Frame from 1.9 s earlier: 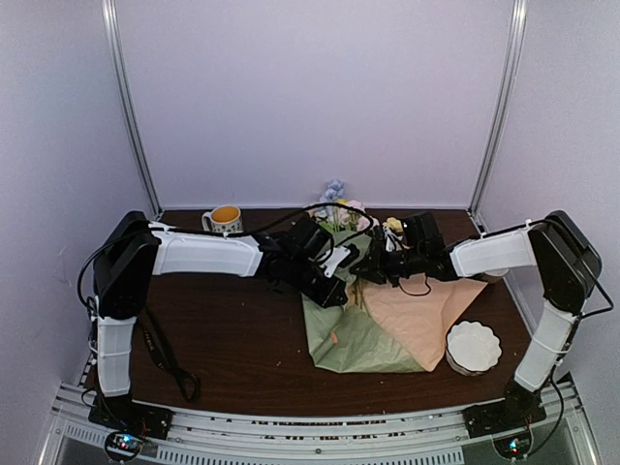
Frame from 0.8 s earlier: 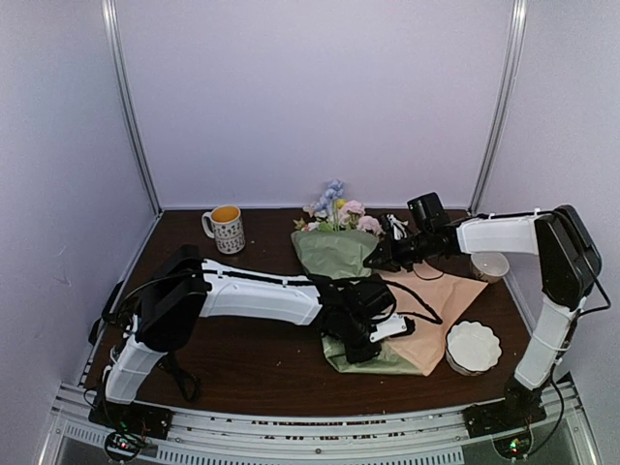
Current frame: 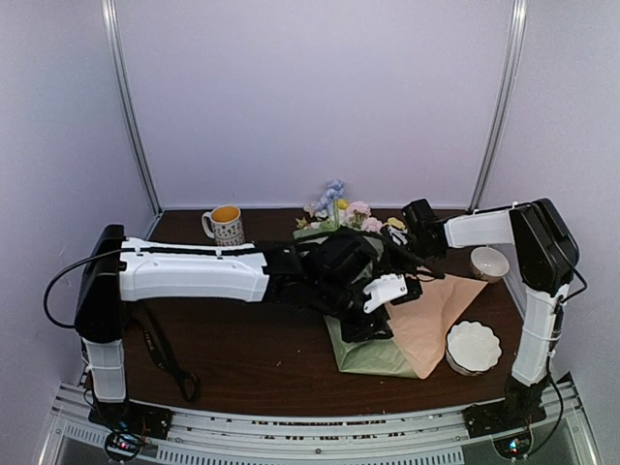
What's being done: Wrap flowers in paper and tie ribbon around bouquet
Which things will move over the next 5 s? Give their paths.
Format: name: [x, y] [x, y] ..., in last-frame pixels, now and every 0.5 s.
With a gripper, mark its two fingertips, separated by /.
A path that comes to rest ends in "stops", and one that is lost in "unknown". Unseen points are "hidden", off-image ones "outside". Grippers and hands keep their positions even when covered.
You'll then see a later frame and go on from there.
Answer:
green and peach wrapping paper: [385, 302] [384, 302] [384, 301] [384, 301] [383, 300] [383, 298] [377, 299] [361, 302] [351, 305] [354, 306] [358, 307]
bunch of artificial flowers: [348, 244] [348, 244] [348, 244] [347, 244] [344, 243] [341, 243] [336, 243] [328, 243] stops
robot's left gripper: [386, 320]/[390, 335] [349, 333]/[353, 343] [355, 339]/[360, 351] [357, 340]/[362, 352] [356, 324]/[362, 344] [330, 269]/[343, 282] [291, 292]/[305, 305] [266, 296]/[281, 311] [330, 331]/[336, 349] [334, 342]/[339, 361] [316, 317]/[326, 332]
robot's right gripper: [375, 274]/[375, 274] [375, 268]/[376, 269] [375, 263]/[385, 266] [370, 305]/[383, 310] [376, 311]/[377, 312] [371, 309]/[372, 310] [342, 300]/[342, 300] [328, 308]/[329, 308] [337, 310]/[338, 310] [342, 315]/[342, 315] [343, 315]/[343, 315]

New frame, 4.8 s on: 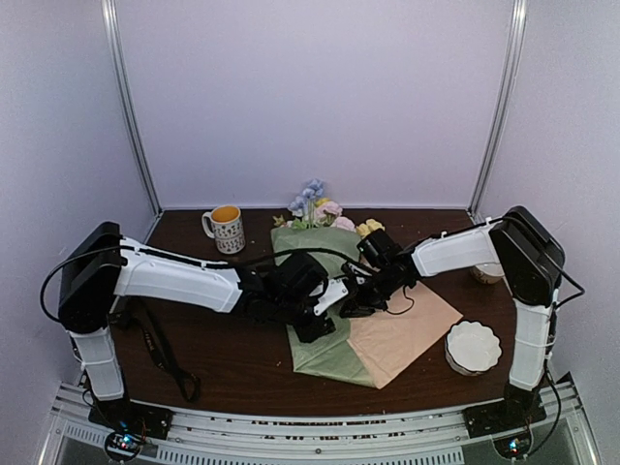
green and peach wrapping paper: [356, 307] [360, 306] [361, 306] [353, 306] [346, 306] [349, 306] [362, 306] [361, 306] [356, 306] [347, 305] [334, 300]
robot's right gripper: [343, 315]/[343, 315] [355, 308]/[363, 308] [431, 298]/[459, 302] [428, 303]/[451, 306] [376, 302]/[389, 308] [387, 297]/[391, 299] [428, 282]/[452, 287] [440, 295]/[464, 303] [406, 292]/[426, 301] [395, 296]/[396, 297] [346, 252]/[346, 252]

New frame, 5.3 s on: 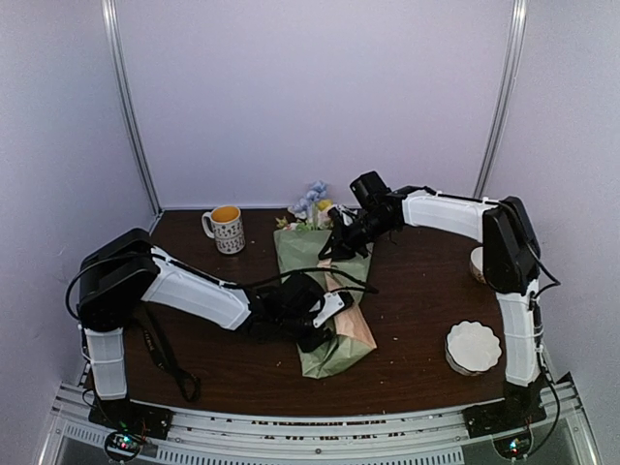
green and peach wrapping paper: [326, 296] [321, 303] [316, 304] [312, 304] stops
bunch of artificial flowers: [326, 247] [324, 250] [320, 250] [317, 250] stops
robot's left gripper: [323, 323]/[332, 339] [317, 331]/[327, 351] [310, 339]/[318, 357] [311, 340]/[319, 358] [289, 304]/[303, 327] [266, 292]/[290, 306] [278, 304]/[282, 307] [281, 312]/[281, 312] stops
robot's right gripper: [320, 258]/[321, 258] [309, 286]/[310, 286] [304, 286]/[305, 286] [276, 277]/[277, 277] [281, 296]/[281, 296] [283, 289]/[283, 290] [282, 286]/[285, 288] [314, 272]/[329, 273] [326, 367]/[355, 345] [314, 362]/[331, 346] [338, 361]/[340, 358]

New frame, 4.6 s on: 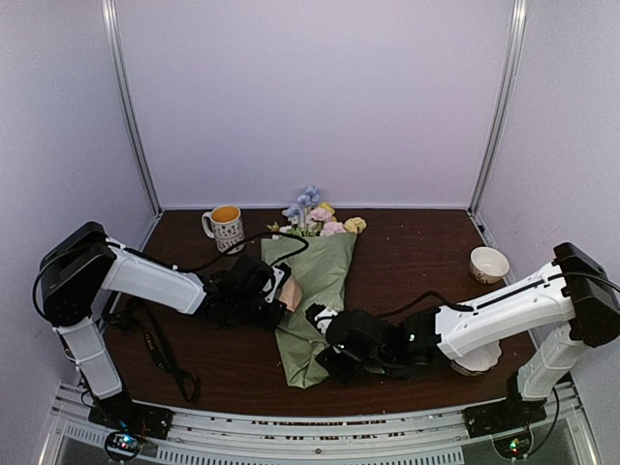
robot's left gripper: [282, 313]/[282, 313] [280, 314]/[280, 314] [286, 319]/[286, 319] [284, 316]/[284, 316] [284, 316]/[284, 316] [269, 313]/[281, 318] [274, 311]/[274, 311] [279, 314]/[279, 314] [278, 314]/[278, 314] stops
robot's right gripper: [317, 360]/[332, 347] [338, 362]/[339, 361] [337, 384]/[337, 383] [334, 371]/[343, 353] [318, 378]/[320, 374] [318, 379]/[320, 375] [319, 381]/[322, 375] [294, 393]/[297, 384] [308, 363]/[319, 350] [341, 313]/[354, 317] [346, 304]/[347, 304]

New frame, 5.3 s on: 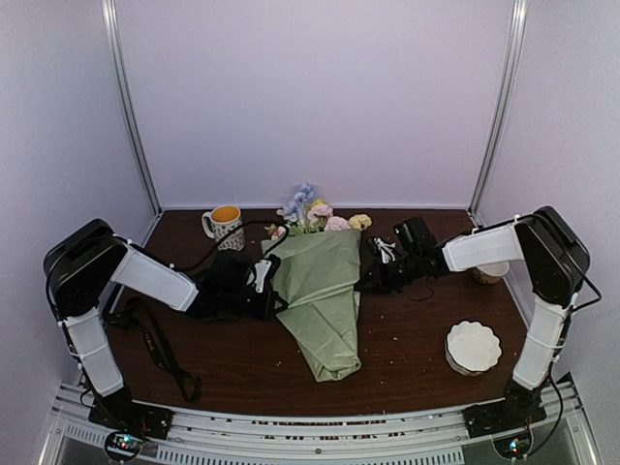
robot's left gripper: [285, 306]/[285, 306] [294, 305]/[294, 305] stops
robot's right gripper: [357, 288]/[357, 288] [375, 298]/[386, 295] [327, 374]/[331, 355] [339, 374]/[341, 357] [330, 371]/[332, 355] [334, 368]/[335, 359] [334, 357]/[334, 356] [316, 375]/[317, 375] [317, 389]/[320, 378] [334, 373]/[335, 371] [357, 389]/[358, 388]

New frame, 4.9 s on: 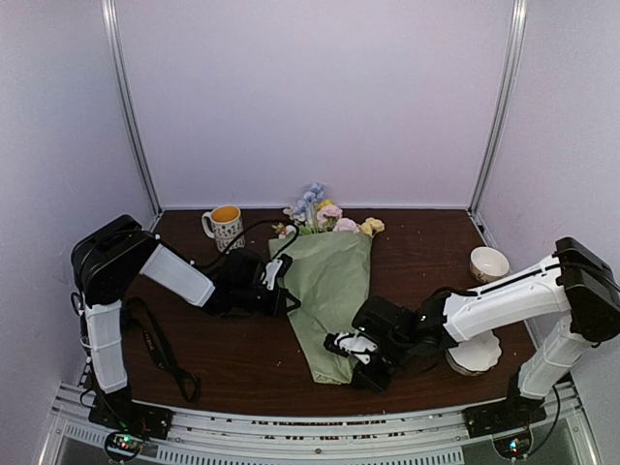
robot's left gripper: [297, 304]/[297, 304] [297, 304]/[297, 304] [295, 303]/[300, 304] [284, 292]/[284, 292] [286, 290]/[286, 290] [287, 290]/[287, 290] [286, 291]/[286, 291] [238, 287]/[259, 291] [150, 318]/[174, 312] [147, 322]/[165, 315] [164, 307]/[164, 307]
robot's right gripper: [353, 386]/[353, 385] [321, 356]/[323, 354] [320, 371]/[322, 368] [318, 372]/[321, 369] [346, 299]/[366, 297] [345, 309]/[365, 318] [343, 310]/[344, 310] [344, 312]/[345, 312] [345, 317]/[345, 318] stops

